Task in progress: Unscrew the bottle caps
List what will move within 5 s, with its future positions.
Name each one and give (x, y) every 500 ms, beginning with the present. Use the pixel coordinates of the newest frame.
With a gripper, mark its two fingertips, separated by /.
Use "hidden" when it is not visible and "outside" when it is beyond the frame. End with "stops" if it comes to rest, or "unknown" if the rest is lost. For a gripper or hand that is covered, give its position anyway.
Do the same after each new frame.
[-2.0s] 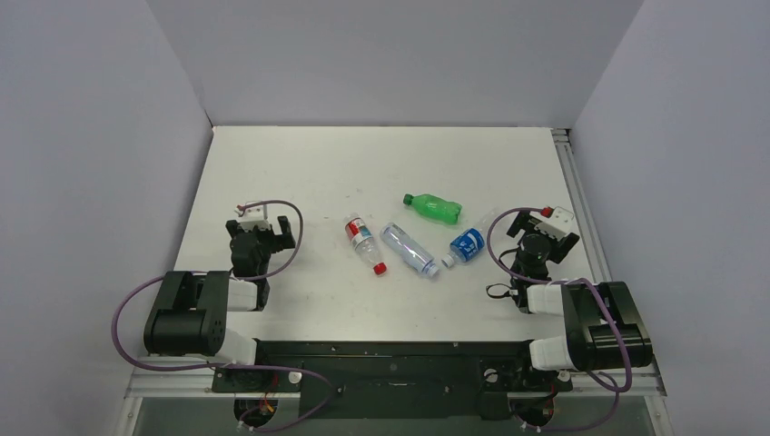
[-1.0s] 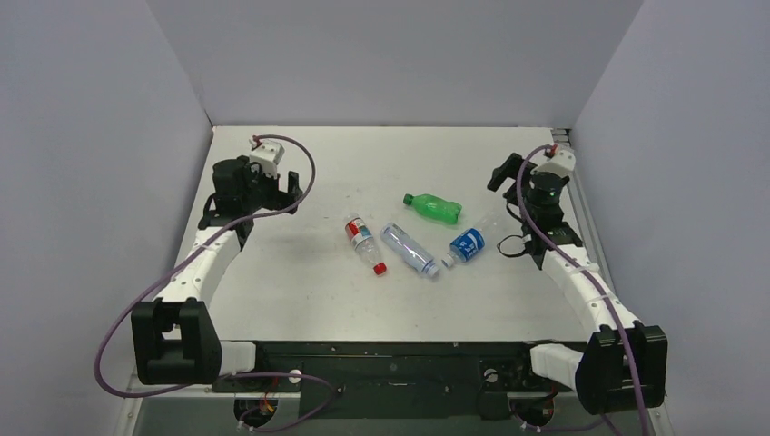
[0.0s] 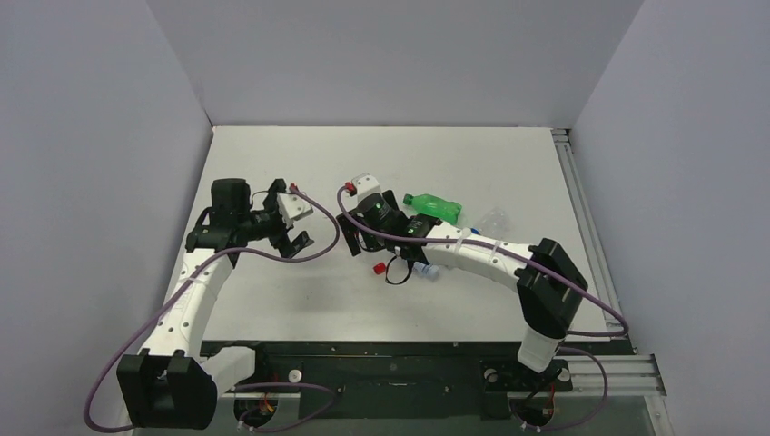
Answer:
clear bottle with red label: (363, 242) (363, 242) (363, 241) (369, 208) (356, 218) (350, 223) (345, 224) (338, 202) (333, 188) stops
red bottle cap: (380, 269) (379, 269) (377, 268) (390, 239) (385, 249) (382, 253) (379, 250) (372, 205) (360, 165) stops
robot's left gripper: (299, 207)/(313, 239) (295, 214)/(313, 242) (298, 211)/(316, 240) (315, 210)/(319, 249) (335, 201)/(335, 232) (345, 206)/(339, 235) (341, 209)/(338, 227) (326, 190)/(334, 207) (328, 182)/(340, 196) (334, 185)/(346, 197) (335, 184)/(347, 196)
robot's right gripper: (353, 238)/(381, 225) (350, 250)/(373, 238) (359, 255)/(370, 250) (366, 222)/(376, 218) (354, 237)/(362, 231) (343, 253)/(351, 246) (343, 245)/(356, 234) (365, 190)/(394, 178) (360, 157)/(383, 152) (353, 151)/(365, 149) (353, 147)/(371, 146)

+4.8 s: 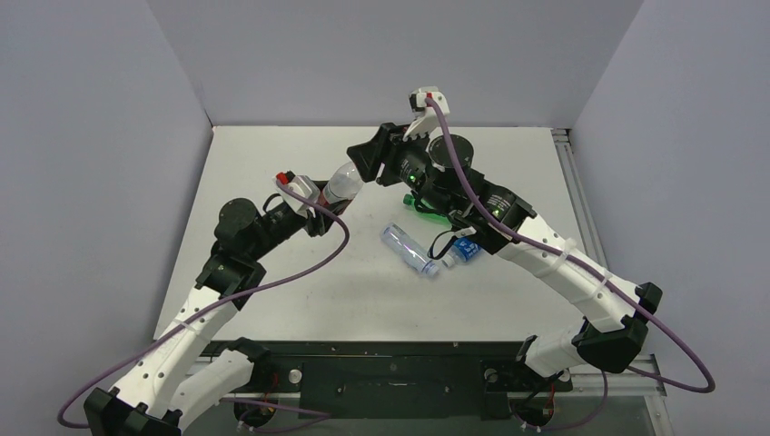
clear bottle with red label: (339, 189) (339, 187) (339, 187) (343, 192) (351, 201) (354, 203) (347, 196) (341, 189) (348, 202) (358, 219) (353, 211)
red bottle cap: (359, 160) (359, 159) (357, 158) (357, 162) (362, 168) (365, 169) (360, 163) (356, 158) (359, 168) (363, 183) (360, 176)
robot's left gripper: (335, 185)/(346, 197) (335, 183)/(346, 196) (334, 180)/(346, 193) (336, 182)/(347, 194) (358, 211)/(362, 225) (351, 195)/(359, 208) (338, 185)/(349, 197) (338, 185)/(348, 196) (353, 202)/(360, 214) (361, 216)/(365, 230) (348, 197)/(356, 208)
robot's right gripper: (350, 150)/(365, 148) (357, 145)/(373, 144) (350, 150)/(364, 149) (349, 152)/(358, 151) (350, 176)/(354, 169) (363, 151)/(392, 144) (357, 155)/(379, 152) (350, 153)/(360, 151) (351, 164)/(357, 161) (353, 180)/(359, 171) (367, 157)/(392, 150)

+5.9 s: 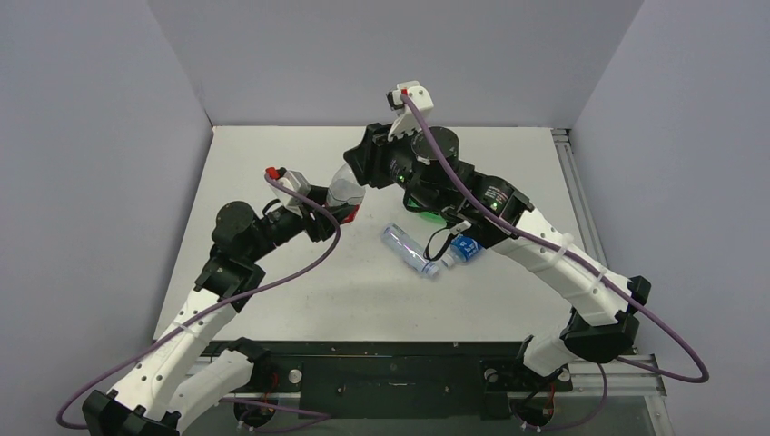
clear bottle with red label: (344, 194) (346, 197) (355, 211) (358, 221) (355, 210) (356, 213) (358, 214) (355, 205) (350, 201) (349, 212) (348, 216)
red bottle cap: (354, 161) (354, 162) (363, 174) (367, 184) (367, 175) (369, 175) (371, 179) (369, 176) (363, 174) (356, 181) (351, 182)
robot's left gripper: (344, 193)/(353, 204) (343, 193)/(352, 203) (358, 213)/(362, 226) (361, 220)/(364, 233) (356, 206)/(361, 219) (355, 206)/(361, 219) (362, 222)/(364, 235) (355, 203)/(361, 215) (351, 198)/(358, 210) (350, 192)/(368, 225) (360, 204)/(366, 216)
robot's right gripper: (346, 155)/(357, 152) (344, 155)/(354, 152) (352, 178)/(356, 172) (358, 180)/(371, 164) (359, 176)/(377, 166) (355, 173)/(364, 168) (362, 186)/(365, 179) (367, 157)/(388, 149) (353, 169)/(368, 163) (346, 175)/(356, 171) (342, 182)/(352, 177)

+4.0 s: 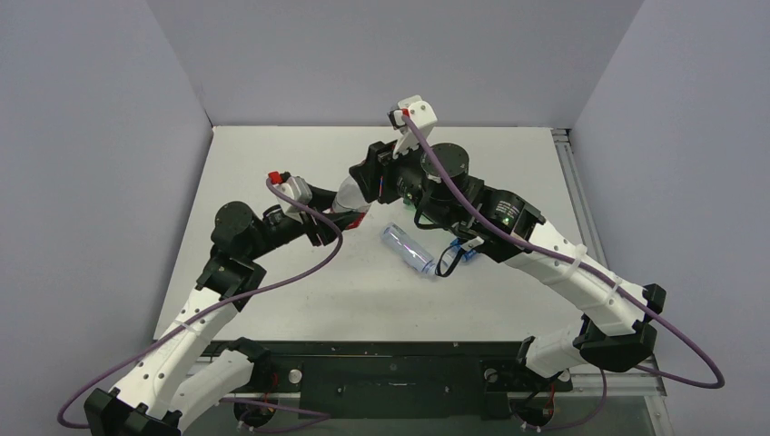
clear bottle with red label: (350, 201) (349, 213) (348, 216) (348, 215) (349, 216) (349, 216) (349, 217) (351, 228) (353, 235) (347, 207) (343, 196)
red bottle cap: (362, 173) (355, 181) (351, 182) (350, 180) (351, 180) (351, 180) (349, 179) (353, 186) (358, 189) (354, 171) (350, 166)
robot's left gripper: (351, 198)/(358, 210) (351, 192)/(368, 225) (360, 203)/(366, 216) (359, 199)/(365, 213) (360, 199)/(366, 212) (360, 200)/(366, 212) (360, 199)/(366, 211) (367, 211)/(369, 224) (370, 225)/(369, 239) (358, 187)/(365, 200) (352, 181)/(361, 193)
robot's right gripper: (353, 168)/(366, 163) (346, 177)/(355, 172) (342, 182)/(353, 176) (339, 165)/(356, 159) (330, 169)/(356, 159) (335, 170)/(347, 166) (336, 167)/(346, 164) (334, 184)/(339, 177) (342, 203)/(342, 194) (357, 152)/(386, 136) (337, 165)/(363, 154)

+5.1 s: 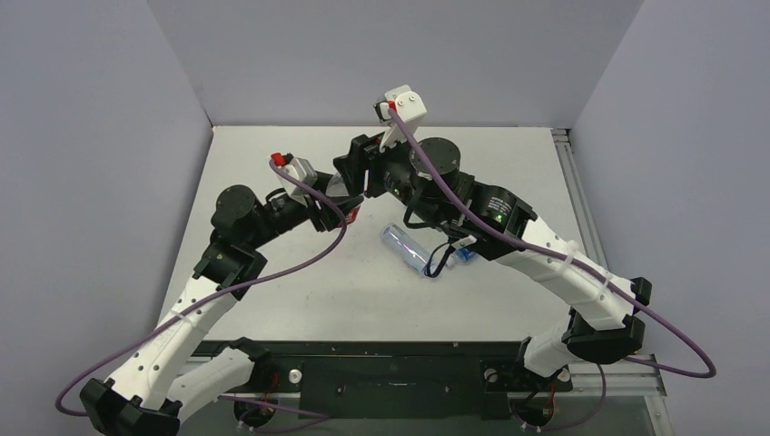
clear bottle with red label: (343, 196) (343, 196) (344, 197) (351, 220) (354, 222) (350, 200) (348, 204) (353, 221) (358, 238) (351, 230) (332, 211)
red bottle cap: (349, 166) (348, 166) (349, 166) (358, 179) (362, 179) (358, 166) (358, 168) (372, 169) (385, 169) hidden hidden
robot's left gripper: (352, 181)/(361, 193) (353, 182)/(362, 194) (354, 183)/(362, 194) (370, 205)/(373, 219) (372, 213)/(374, 228) (359, 182)/(367, 195) (356, 181)/(364, 193) (363, 194)/(370, 207) (376, 231)/(375, 247) (372, 233)/(373, 248) (328, 192)/(336, 200)
robot's right gripper: (337, 160)/(355, 153) (334, 160)/(353, 153) (340, 158)/(349, 155) (346, 184)/(350, 176) (356, 179)/(366, 156) (355, 148)/(391, 135) (343, 155)/(353, 151) (349, 171)/(356, 165) (359, 209)/(360, 198) (423, 135)/(428, 128) (398, 241)/(406, 238)

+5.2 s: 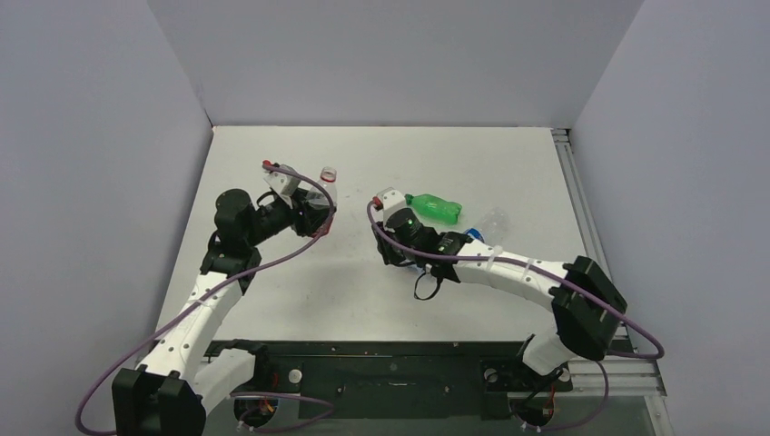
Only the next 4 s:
clear bottle with red label: (321, 205) (320, 202) (322, 204) (326, 209) (334, 218) (338, 222) (339, 224) (343, 218) (356, 196)
clear bluish bottle: (410, 251) hidden hidden (424, 242) stops
robot's left gripper: (325, 197)/(333, 205) (324, 194)/(332, 202) (327, 197)/(335, 205) (329, 199)/(336, 208) (336, 207)/(342, 217) (346, 218)/(351, 229) (348, 217)/(352, 228) (332, 211)/(349, 239) (302, 212)/(327, 230)
robot's right gripper: (382, 247)/(389, 243) (389, 243)/(396, 241) (398, 257)/(406, 255) (393, 264)/(409, 257) (370, 183)/(392, 175) (336, 195)/(352, 186) (339, 205)/(347, 200) (339, 194)/(347, 189) (350, 181)/(359, 177)

